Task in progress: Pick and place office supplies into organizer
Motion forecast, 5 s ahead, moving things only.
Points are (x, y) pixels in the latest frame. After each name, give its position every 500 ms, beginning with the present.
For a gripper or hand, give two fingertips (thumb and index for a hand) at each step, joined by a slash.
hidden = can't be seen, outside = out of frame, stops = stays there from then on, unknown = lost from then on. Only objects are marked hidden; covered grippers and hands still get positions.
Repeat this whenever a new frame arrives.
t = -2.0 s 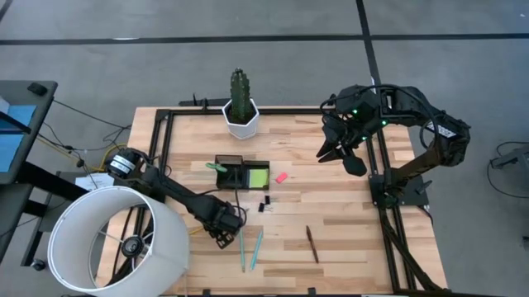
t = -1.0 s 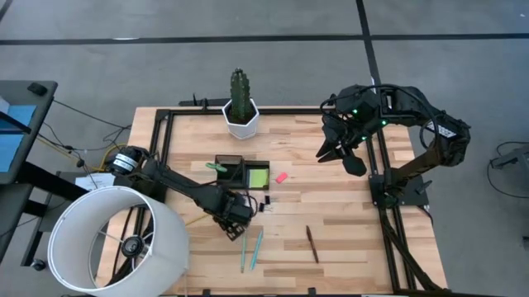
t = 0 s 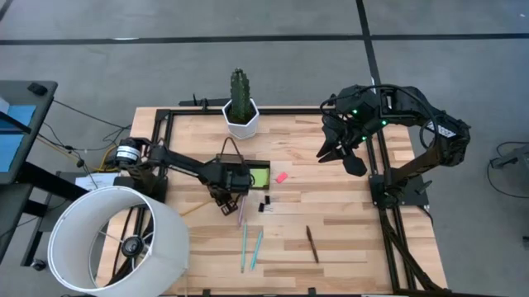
robot's left gripper: (220, 194)/(222, 198) (221, 203)/(223, 207) (230, 204)/(231, 207) (226, 204)/(227, 207) (224, 203)/(224, 206) (223, 204)/(223, 205) (237, 189)/(237, 189) (243, 125)/(243, 125) (252, 133)/(252, 133) (247, 141)/(247, 141) (243, 143)/(246, 144)

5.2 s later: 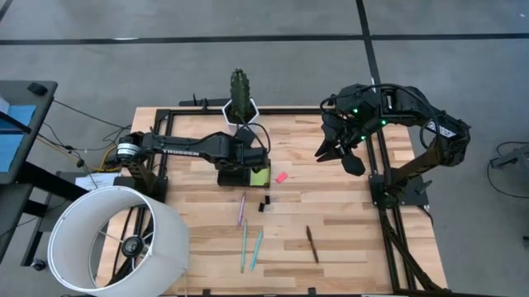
lilac pen: (241, 210) hidden hidden hidden (241, 210) (241, 210) (242, 208) hidden hidden hidden (224, 150)
human hand: outside outside outside outside (277, 55)/(274, 61) (434, 62)/(431, 69) (453, 165)/(454, 172) (488, 273)/(490, 283) outside outside outside
robot's left gripper: (242, 145)/(248, 148) (266, 177)/(270, 181) (240, 223)/(246, 226) (236, 228)/(241, 231) (236, 231)/(241, 234) (234, 228)/(240, 230) (235, 223)/(238, 224) (235, 220)/(236, 220) (225, 211)/(225, 211) (236, 176)/(236, 176) (205, 152)/(205, 152)

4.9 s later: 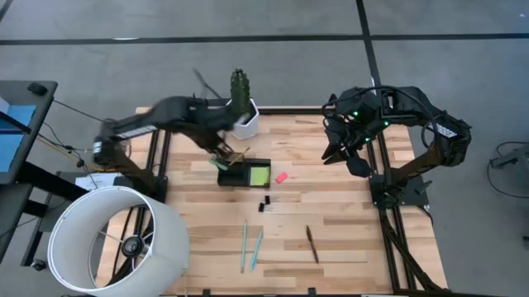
lilac pen: (225, 146) (222, 164) (240, 234) stops
brown pen: (312, 244) (312, 244) (312, 244) (312, 244) (312, 244) (312, 244) (312, 244) (312, 244) (312, 244) (312, 244) (290, 207)
robot's left gripper: (215, 146)/(215, 146) (205, 179)/(205, 179) (216, 173)/(216, 173) (243, 172)/(243, 172) (247, 170)/(247, 170) (245, 165)/(245, 165) (242, 167)/(242, 167) (239, 174)/(239, 174) stops
robot's right gripper: (324, 163)/(323, 160) (321, 162)/(319, 158) (321, 162)/(319, 158) (342, 165)/(340, 161) (341, 166)/(338, 163) (335, 208)/(332, 205) (332, 245)/(328, 244) (320, 256)/(315, 255) (317, 254)/(307, 254) (316, 256)/(312, 256) (285, 232)/(285, 232)

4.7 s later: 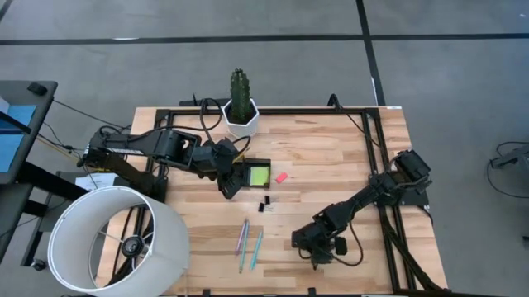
brown pen: (312, 244) (276, 182) (249, 147) (238, 153) (227, 158) stops
robot's left gripper: (237, 174)/(237, 174) (238, 169)/(238, 169) (221, 118)/(221, 118) (213, 119)/(213, 119) (211, 120)/(211, 120) (215, 130)/(215, 130) (218, 140)/(218, 140) (213, 147)/(213, 147) (216, 152)/(216, 152) stops
robot's right gripper: (310, 252)/(308, 252) (269, 210)/(268, 209) (242, 137)/(242, 136) (222, 143)/(222, 141) (223, 153)/(223, 150) (225, 146)/(225, 139) (290, 168)/(286, 163) (306, 172)/(302, 167) (286, 172)/(284, 168) (276, 177)/(274, 174) (281, 180)/(277, 176)

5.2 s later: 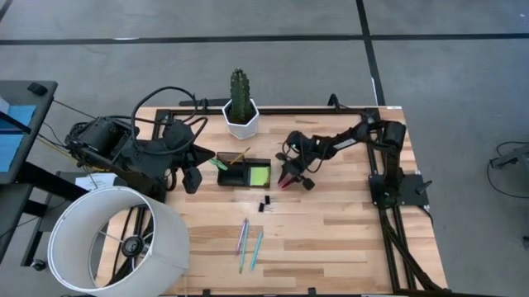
pink eraser: (284, 182) (284, 182) (283, 182) (283, 182) hidden hidden hidden hidden hidden (231, 177) (231, 177)
robot's right gripper: (281, 187)/(278, 183) (283, 188)/(280, 184) (283, 190)/(278, 185) (282, 195)/(279, 193) (273, 187)/(272, 185) (254, 173)/(253, 171) (228, 173)/(228, 171) (223, 176)/(223, 170) (233, 181)/(232, 175) (280, 189)/(279, 183) (274, 200)/(270, 190)

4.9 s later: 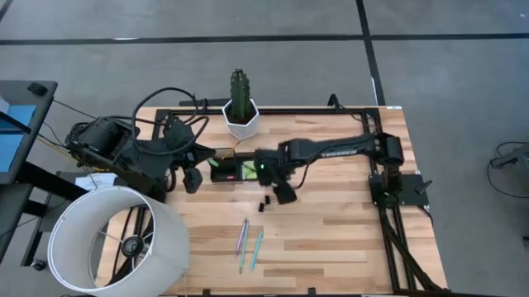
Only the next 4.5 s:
robot's right gripper: (274, 194)/(270, 185) (272, 207)/(267, 195) (269, 203)/(266, 191) (266, 208)/(265, 196) (266, 207)/(266, 195) (272, 206)/(272, 195) (271, 205)/(270, 195) (268, 203)/(268, 197) (217, 170)/(219, 163) (222, 169)/(224, 162)

